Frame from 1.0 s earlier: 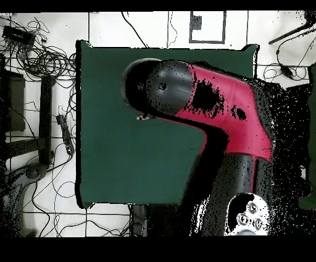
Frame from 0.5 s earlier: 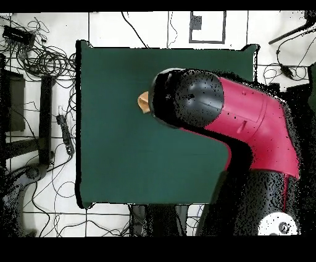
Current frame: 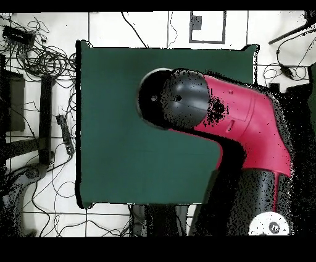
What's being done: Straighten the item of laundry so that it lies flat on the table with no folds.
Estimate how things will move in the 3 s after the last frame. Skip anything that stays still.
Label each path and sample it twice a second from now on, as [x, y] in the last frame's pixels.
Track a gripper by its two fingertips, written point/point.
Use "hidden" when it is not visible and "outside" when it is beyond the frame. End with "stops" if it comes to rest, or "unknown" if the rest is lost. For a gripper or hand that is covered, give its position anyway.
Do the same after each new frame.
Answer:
gripper: [173, 81]/[188, 83] [168, 82]/[183, 83] [171, 70]/[186, 71] [173, 63]/[187, 64] [167, 61]/[182, 62] [167, 60]/[181, 60] [165, 61]/[179, 62]

